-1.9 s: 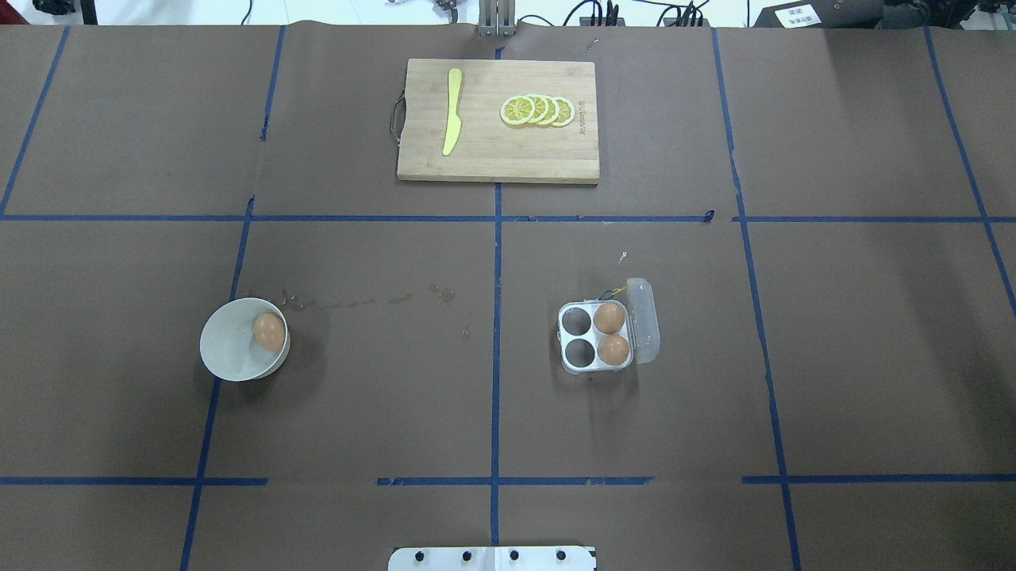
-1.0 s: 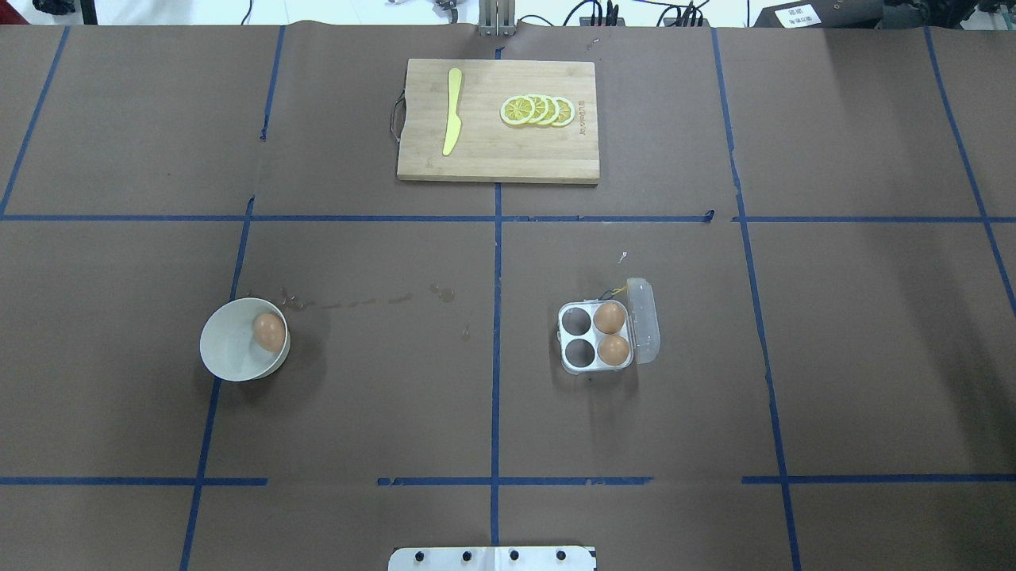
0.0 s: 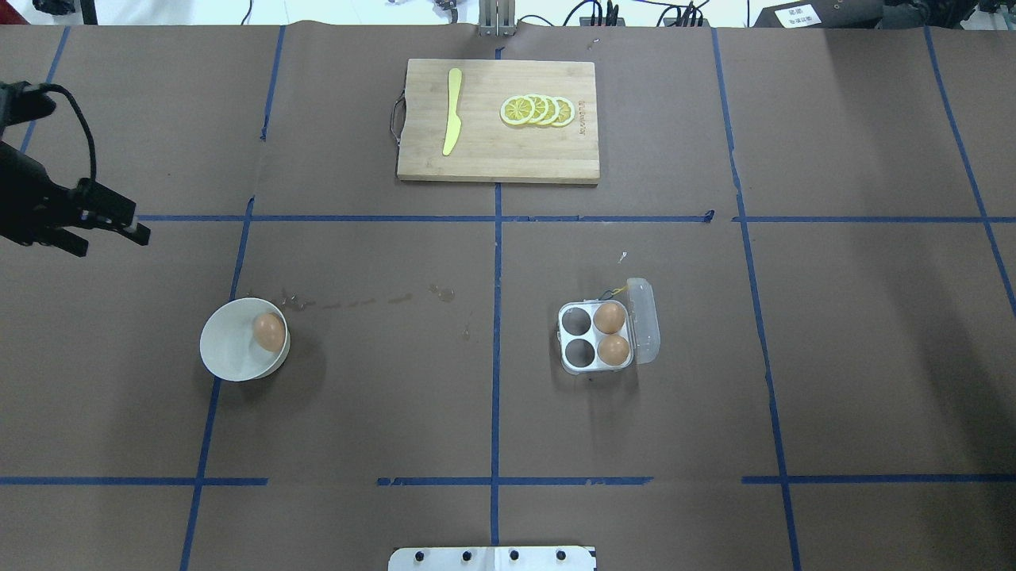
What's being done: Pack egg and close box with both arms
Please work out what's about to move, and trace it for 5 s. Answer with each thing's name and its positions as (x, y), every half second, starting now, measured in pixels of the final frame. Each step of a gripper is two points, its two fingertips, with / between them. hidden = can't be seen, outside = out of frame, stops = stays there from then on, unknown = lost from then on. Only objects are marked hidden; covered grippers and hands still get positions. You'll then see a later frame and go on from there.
robot's left gripper: (73, 242)/(132, 235) (171, 309)/(229, 290) (226, 332)/(276, 314) (238, 340)/(287, 324) (243, 342)/(281, 330) (240, 343)/(277, 332) (241, 344)/(278, 333) (244, 344)/(281, 333) (249, 342)/(286, 331) stops

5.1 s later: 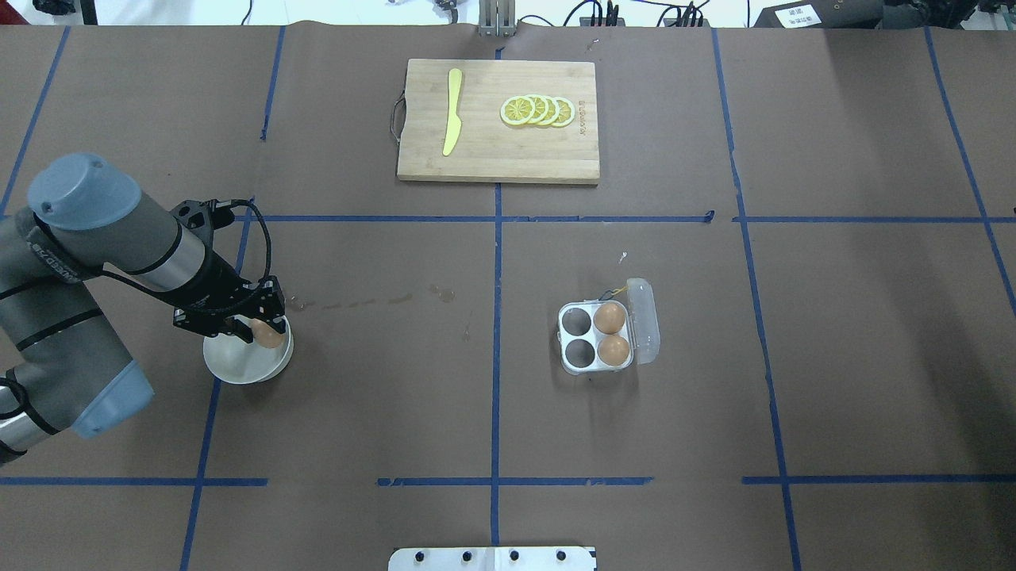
brown egg: (267, 332) (258, 323) (317, 298) (419, 292) (508, 303) (575, 326) (579, 340) (581, 344) stops
robot's left gripper: (253, 339)/(281, 330) (244, 334)/(273, 326) (289, 302)/(318, 293) (410, 291)/(439, 284) (498, 304)/(529, 300) (553, 327)/(584, 324) (561, 340)/(591, 337) (562, 344)/(593, 342) (563, 344)/(593, 342) (552, 343)/(604, 340) (546, 334)/(602, 331)

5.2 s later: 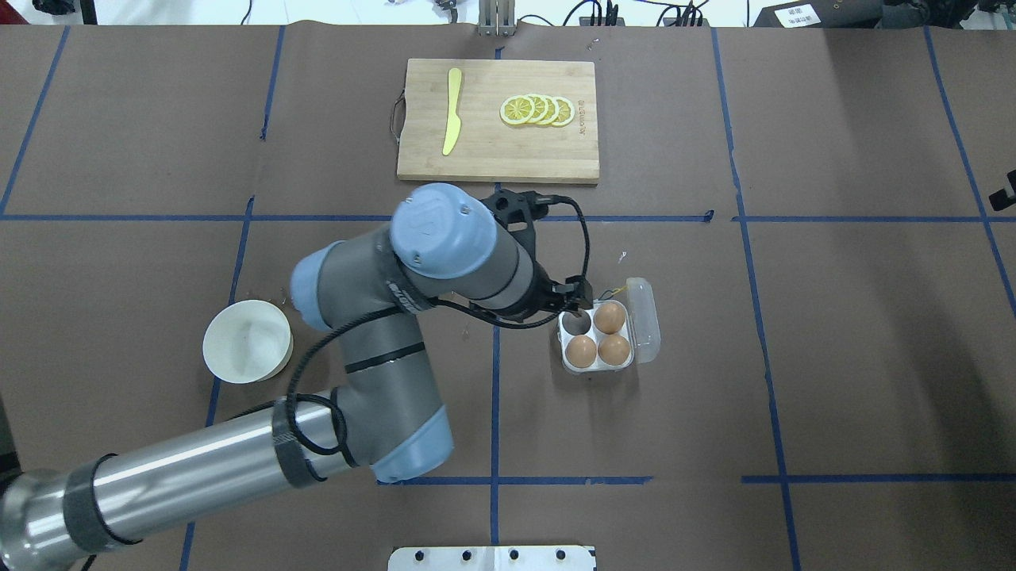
robot's left gripper: (516, 314)/(569, 309) (359, 226)/(409, 228) (169, 137)/(218, 149) (72, 132)/(119, 154) (49, 134)/(96, 159) (45, 134)/(92, 159) (8, 124)/(57, 150) outside outside outside outside
robot's right gripper: (981, 208)/outside (873, 213)/(922, 216) (775, 269)/(781, 270) (671, 296)/(671, 296) (643, 289)/(643, 289) (642, 292)/(642, 292) (730, 261)/(730, 261) (891, 243)/(891, 243) (1014, 231)/(1014, 231) outside outside

